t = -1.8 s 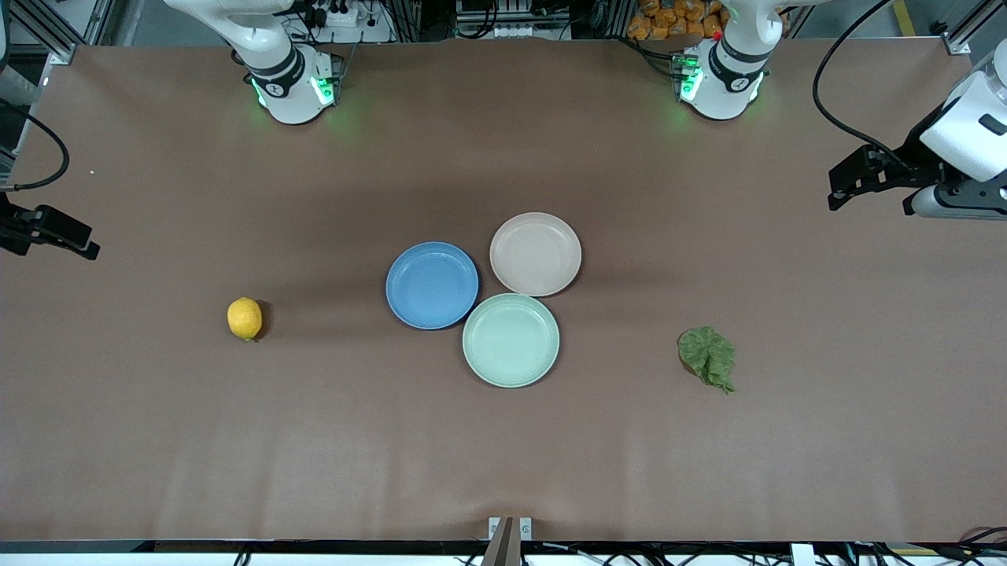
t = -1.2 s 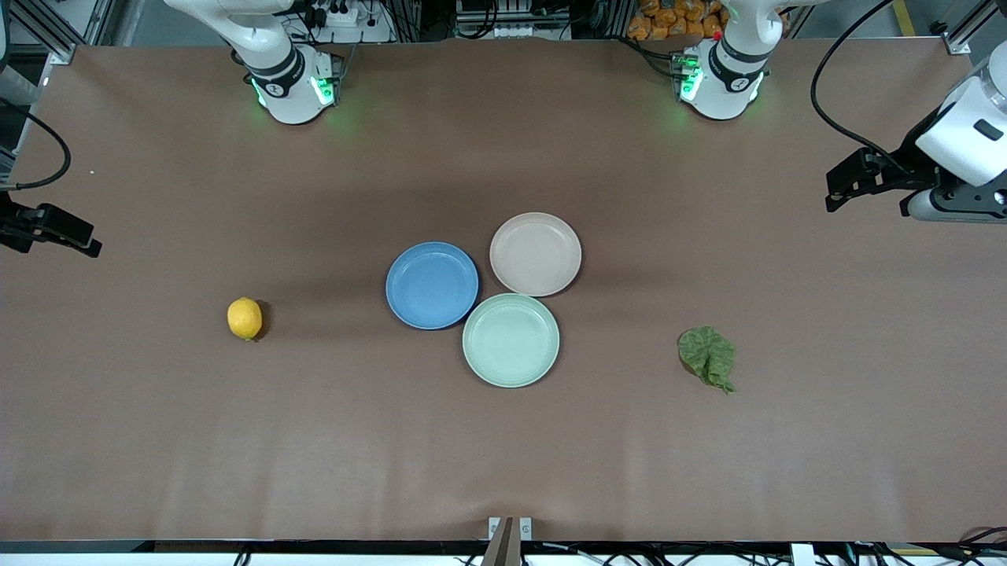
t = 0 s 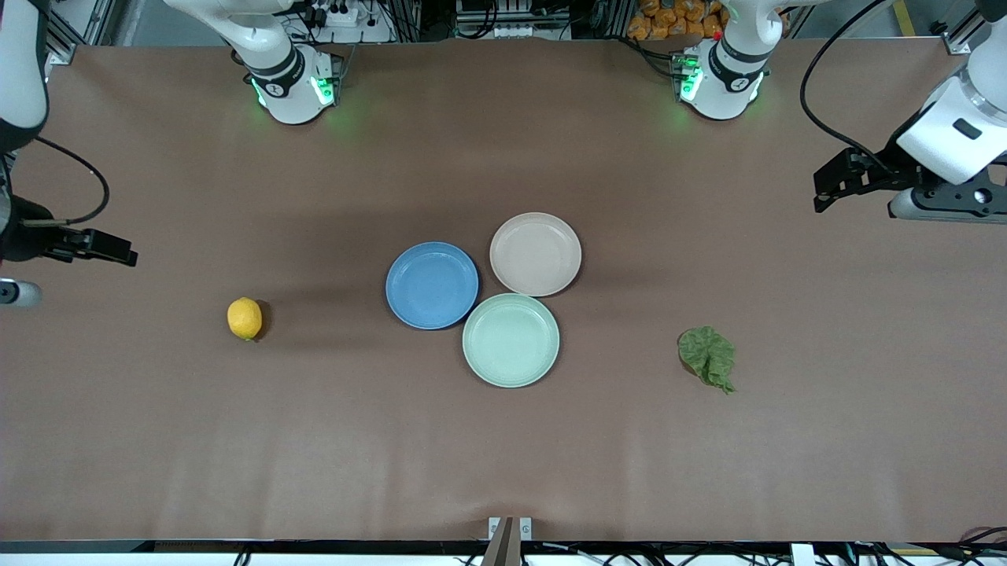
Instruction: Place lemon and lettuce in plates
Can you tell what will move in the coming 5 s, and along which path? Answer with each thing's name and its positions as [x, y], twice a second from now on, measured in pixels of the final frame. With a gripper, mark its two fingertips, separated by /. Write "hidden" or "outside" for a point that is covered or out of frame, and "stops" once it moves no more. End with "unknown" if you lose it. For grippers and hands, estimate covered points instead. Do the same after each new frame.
robot's left gripper: [819, 208]/[887, 212] [816, 210]/[883, 215] [816, 211]/[882, 216] [817, 214]/[884, 218] [813, 215]/[879, 219] [812, 215]/[877, 219] [810, 215]/[875, 219] [807, 217]/[872, 221] [805, 219]/[870, 223] [793, 218]/[857, 223] [791, 219]/[855, 224]
robot's right gripper: [75, 256]/[133, 260] [88, 266]/[144, 269] [90, 267]/[146, 271] [89, 267]/[145, 271] [87, 267]/[143, 271] [46, 259]/[108, 263] [20, 249]/[85, 254] [36, 251]/[99, 253] [66, 260]/[124, 262] [86, 274]/[141, 276] [107, 283]/[160, 284]

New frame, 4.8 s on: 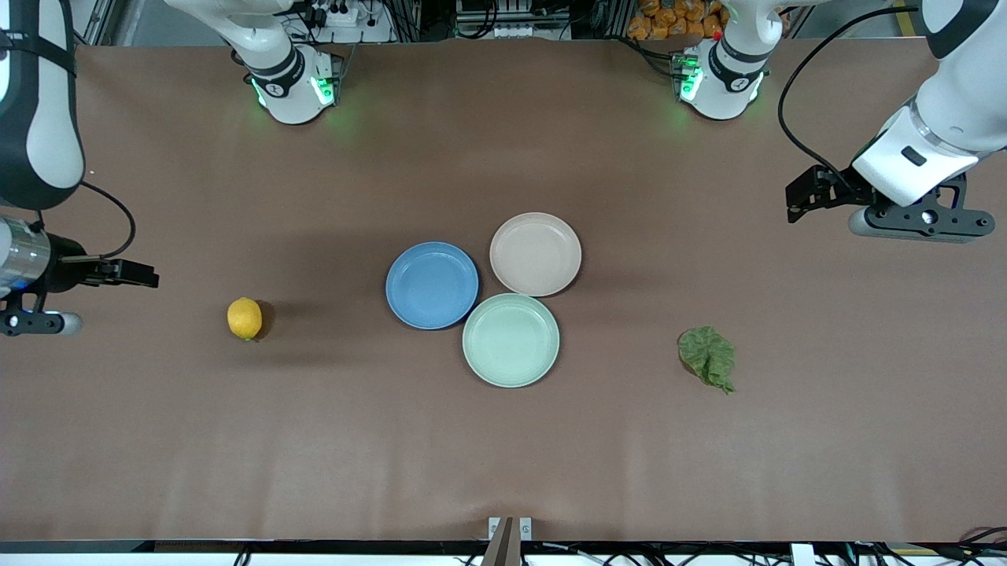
robot's left gripper: [792, 218]/[856, 224] [790, 220]/[853, 225] [787, 226]/[850, 231] [777, 245]/[837, 250] [755, 282]/[809, 288] [733, 314]/[783, 318] [711, 328]/[756, 331] [697, 344]/[740, 338] [698, 366]/[739, 357] stops
robot's right gripper: [100, 280]/[154, 281] [120, 287]/[171, 288] [138, 290]/[187, 291] [141, 291]/[190, 292] [154, 302]/[201, 302] [171, 308]/[216, 309] [184, 317]/[227, 317] [199, 321]/[241, 321] [214, 323]/[254, 323] [220, 326]/[260, 326] [225, 326]/[264, 327]

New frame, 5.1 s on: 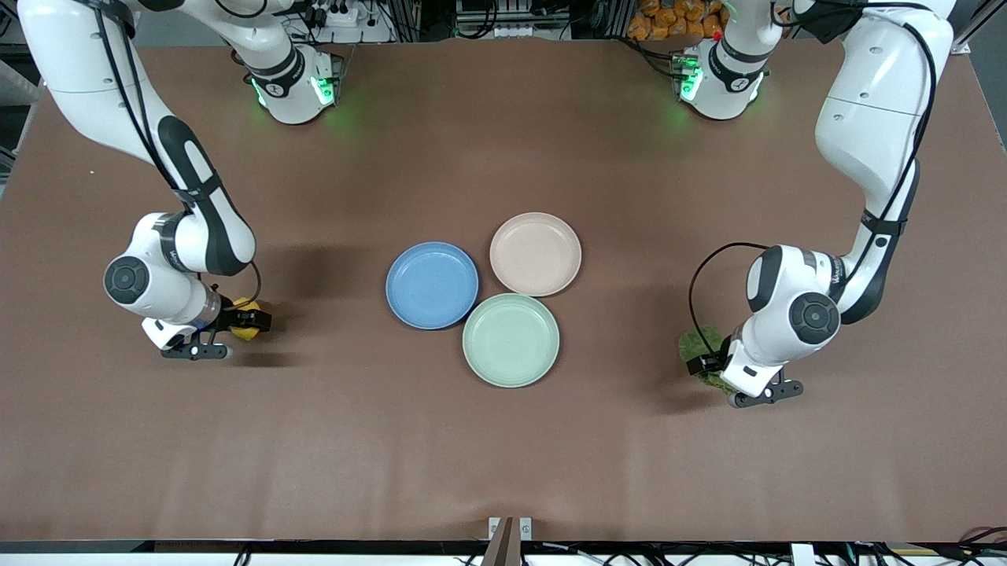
yellow lemon: [244, 318] [243, 318] [243, 318] [242, 318] [252, 320] [288, 317] [344, 301] [374, 297] [402, 293] [424, 291] [430, 290]
green lettuce leaf: [708, 357] [708, 357] [708, 357] [708, 357] [703, 358] [689, 331] [668, 305] hidden hidden hidden hidden
robot's left gripper: [695, 371]/[735, 362] [693, 368]/[732, 360] [697, 368]/[725, 363] [709, 369]/[712, 368] [706, 367]/[708, 367] [691, 339]/[693, 339] [670, 311]/[672, 311] [614, 283]/[616, 283] [568, 254]/[570, 254] [550, 242]/[551, 242] [543, 237]/[545, 237]
robot's right gripper: [226, 326]/[265, 326] [228, 326]/[264, 327] [236, 327]/[260, 327] [237, 327]/[260, 327] [244, 330]/[269, 329] [280, 327]/[305, 327] [336, 311]/[363, 310] [378, 294]/[404, 294] [400, 293]/[426, 291] [413, 297]/[438, 294] [419, 297]/[444, 295]

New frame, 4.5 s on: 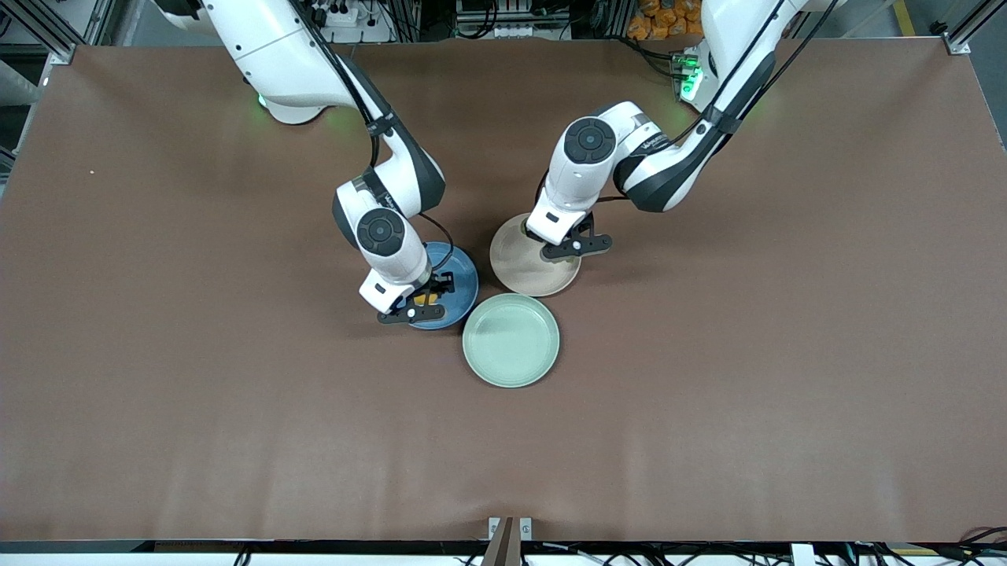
robot's left gripper: [550, 242]/[551, 242] [542, 236]/[544, 236] [533, 240]/[556, 236] [534, 254]/[574, 244] [573, 291]/[613, 277] [621, 312]/[663, 300] [655, 312]/[698, 303] [666, 295]/[709, 291] [678, 284]/[722, 281] [722, 284]/[773, 280] [747, 276]/[802, 272]
robot's right gripper: [414, 297]/[438, 294] [418, 297]/[445, 295] [415, 294]/[454, 292] [414, 299]/[454, 297] [407, 298]/[448, 298] [386, 310]/[430, 310] [336, 329]/[384, 327] [267, 337]/[316, 333] [198, 336]/[248, 331] [155, 329]/[207, 325] [125, 306]/[178, 304]

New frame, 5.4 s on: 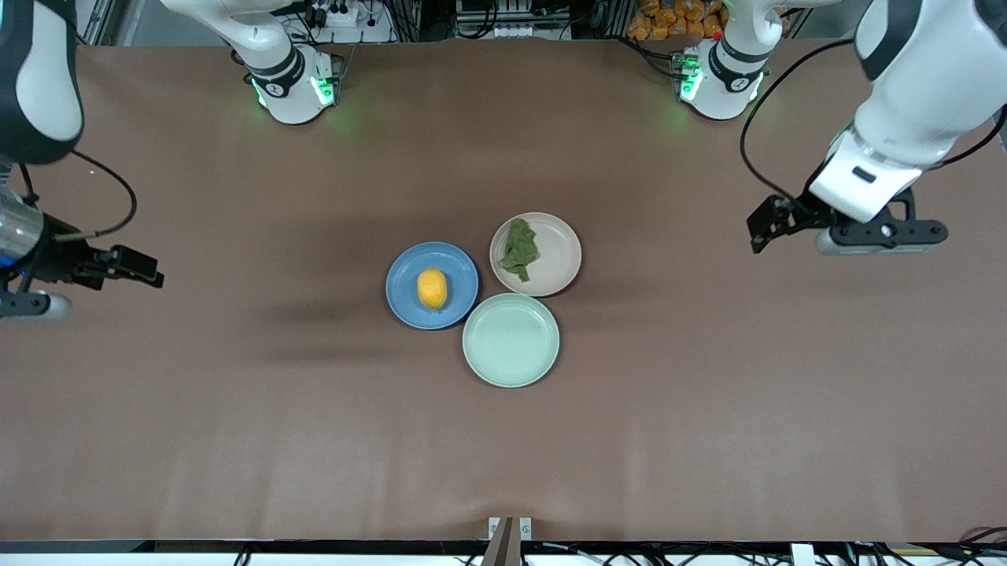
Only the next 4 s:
robot's left gripper: [757, 248]/[817, 247] [798, 220]/[864, 221] [801, 199]/[868, 199] [807, 187]/[875, 187] stops
robot's right gripper: [103, 283]/[159, 281] [86, 241]/[143, 237] [73, 218]/[133, 214] [54, 207]/[118, 204] [55, 205]/[119, 202] [62, 218]/[125, 215] [58, 219]/[122, 216] [49, 219]/[115, 217] [48, 219]/[114, 217]

